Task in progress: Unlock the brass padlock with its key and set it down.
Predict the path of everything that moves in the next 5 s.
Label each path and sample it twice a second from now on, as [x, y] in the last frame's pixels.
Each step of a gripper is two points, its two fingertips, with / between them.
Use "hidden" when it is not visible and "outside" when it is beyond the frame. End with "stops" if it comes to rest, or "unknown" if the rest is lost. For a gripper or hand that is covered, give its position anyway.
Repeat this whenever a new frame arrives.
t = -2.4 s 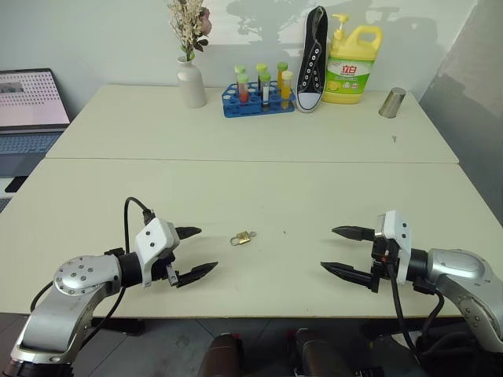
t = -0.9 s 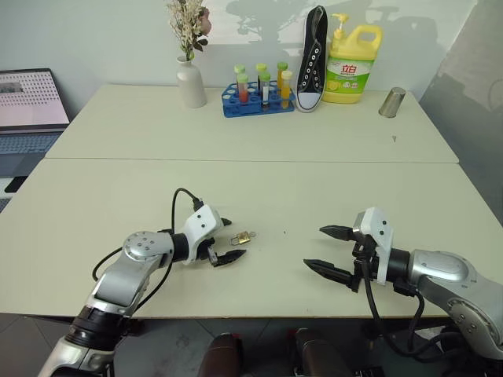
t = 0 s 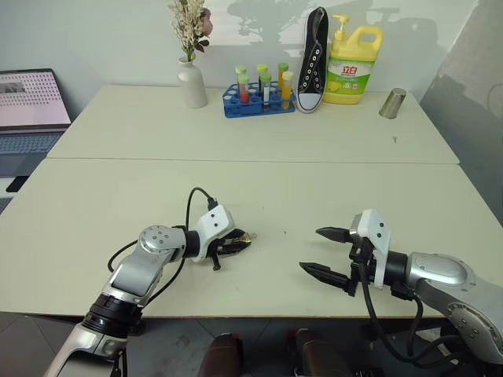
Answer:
brass padlock: [242, 239] [255, 226] [272, 210] stops
small silver key: [251, 236] [267, 225] [284, 210] stops
left gripper: [247, 234]/[251, 243] [261, 221]/[263, 231] [280, 203]/[278, 215] stops
right gripper: [315, 231]/[299, 263] [320, 223]/[303, 254] [326, 212]/[308, 243] [299, 204]/[286, 231] [288, 210]/[282, 225] [287, 213]/[284, 220] [286, 214]/[285, 216] [284, 214]/[282, 215] [286, 212]/[281, 221] [286, 204]/[276, 224] [275, 209]/[271, 215]

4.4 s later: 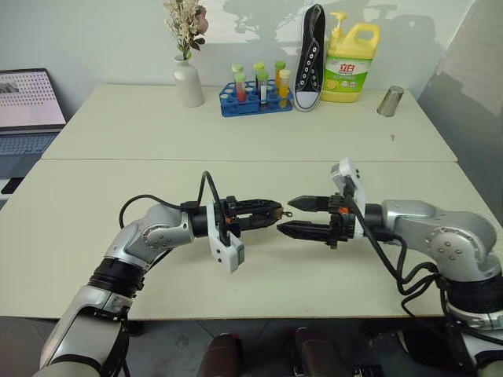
brass padlock: [274, 212] [274, 212] [274, 212] [278, 208] [279, 207] [278, 209] [278, 209] [279, 208] [280, 209] [280, 219] [279, 234]
small silver key: [287, 214] [287, 214] [287, 214] [291, 210] [293, 209] [292, 211] [292, 211] [292, 211] [293, 213] [292, 224] [290, 239]
left gripper: [282, 205]/[280, 218] [282, 204]/[280, 218] [281, 204]/[279, 219] [278, 202]/[278, 232] [271, 192]/[273, 212] [268, 194]/[270, 193] [274, 211]/[276, 209] [278, 210]/[280, 208] [274, 207]/[275, 205] [259, 215]/[259, 226] [244, 227]/[244, 267]
right gripper: [288, 203]/[277, 226] [277, 208]/[272, 217] [272, 210]/[270, 213] [279, 207]/[277, 211] [283, 207]/[281, 210] [282, 208]/[280, 212] [282, 209]/[280, 212] [282, 208]/[281, 212] [283, 211]/[281, 214] [283, 222]/[281, 225] [286, 237]/[282, 241]

